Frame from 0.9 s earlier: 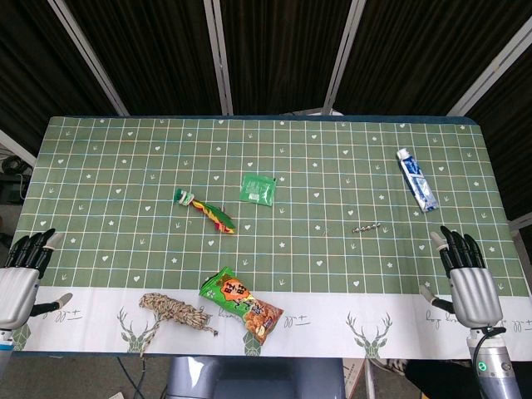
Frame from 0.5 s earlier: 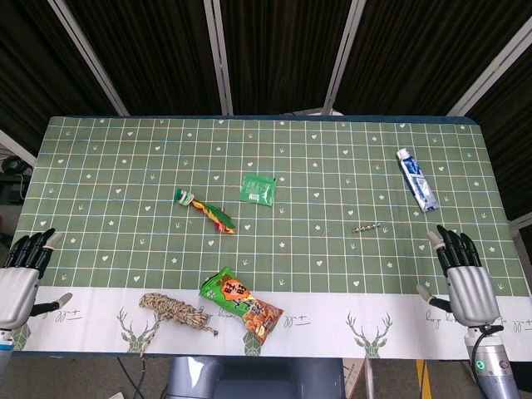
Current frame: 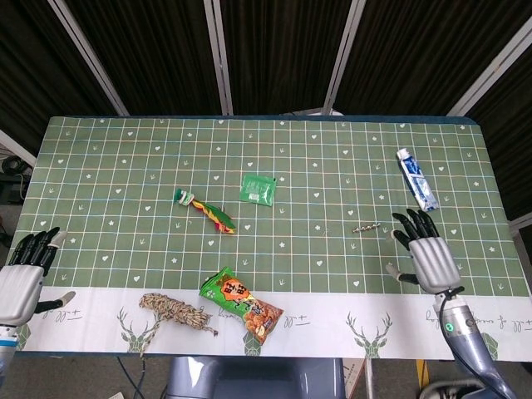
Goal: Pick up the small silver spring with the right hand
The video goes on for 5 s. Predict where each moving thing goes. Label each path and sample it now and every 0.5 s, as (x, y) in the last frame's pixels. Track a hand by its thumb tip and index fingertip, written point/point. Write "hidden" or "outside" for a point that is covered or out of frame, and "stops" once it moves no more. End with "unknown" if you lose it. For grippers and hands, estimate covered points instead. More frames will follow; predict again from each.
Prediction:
small silver spring: (367, 228) (367, 228) (367, 228) (367, 228) (367, 228) (367, 228) (366, 228) (364, 227) (353, 218) hidden hidden
right robot hand: (387, 266)/(391, 233) (355, 250)/(355, 232) (344, 235)/(342, 224) (351, 235)/(349, 227) (351, 234)/(350, 228) (352, 232)/(351, 227) (354, 232)/(353, 226) (352, 231)/(350, 226) (343, 221)/(343, 216) (333, 213)/(335, 207) (324, 219)/(325, 213)

